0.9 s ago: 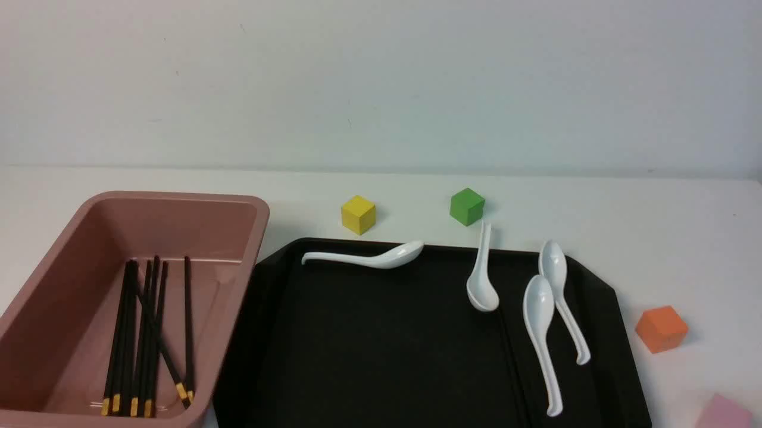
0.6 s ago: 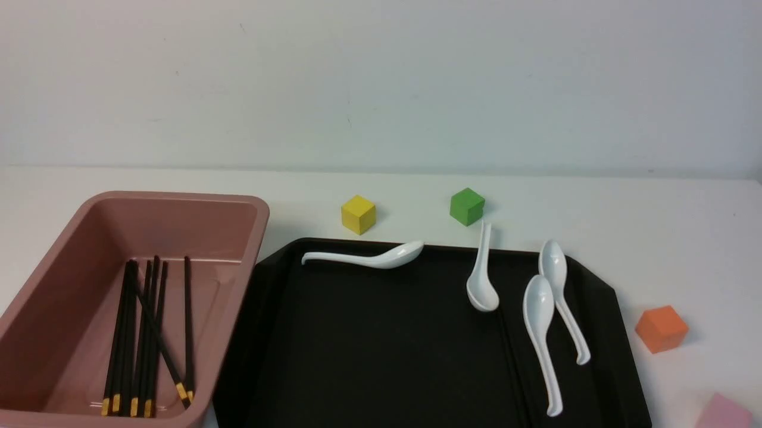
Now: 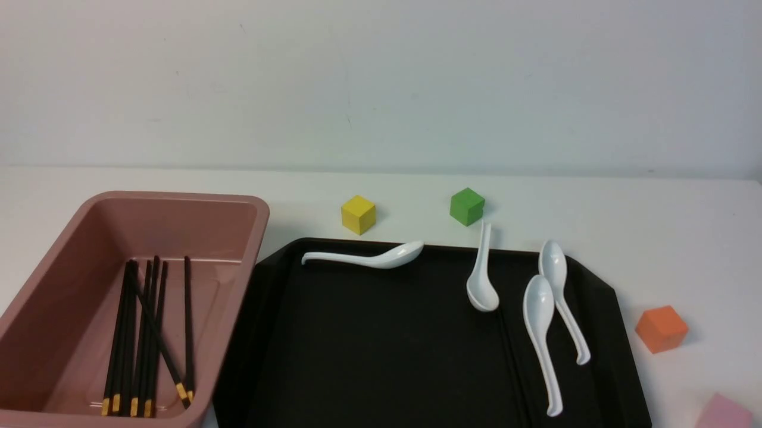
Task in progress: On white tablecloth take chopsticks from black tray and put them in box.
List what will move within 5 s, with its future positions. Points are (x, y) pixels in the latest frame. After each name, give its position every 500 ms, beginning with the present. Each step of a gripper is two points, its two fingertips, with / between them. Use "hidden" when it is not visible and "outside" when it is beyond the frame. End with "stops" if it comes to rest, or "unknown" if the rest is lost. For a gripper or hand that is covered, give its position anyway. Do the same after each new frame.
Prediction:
black chopsticks with gold bands: (514, 363) (514, 363) (514, 363) (514, 363) (514, 363) (494, 352) (395, 296) (295, 241) (178, 283) (171, 336) (171, 336)
white soup spoon: (482, 277) (482, 277) (482, 277) (482, 277) (482, 277) (480, 277) (472, 278) (463, 278) (466, 281) (464, 281) (469, 285)
robot's right gripper: outside outside outside outside outside outside outside (408, 356)/(423, 355) (134, 323)/(151, 317) (166, 320)/(191, 307) (700, 124)/(701, 123)

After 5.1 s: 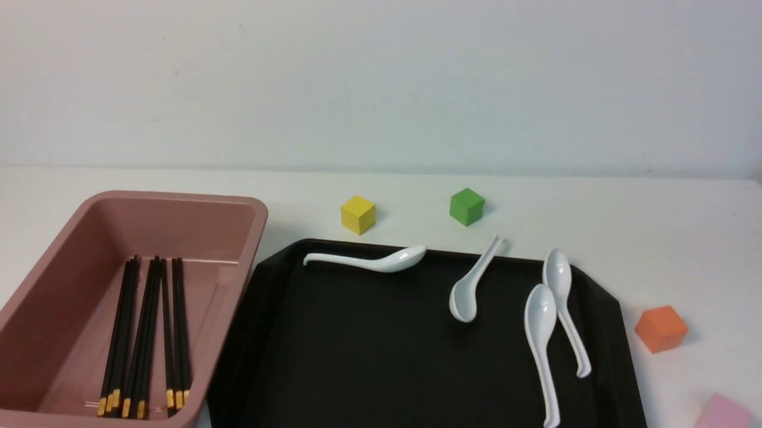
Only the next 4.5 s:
robot's right gripper: outside (725, 395)/(726, 393) (721, 397)/(722, 395) (752, 386)/(755, 383) outside outside outside stops

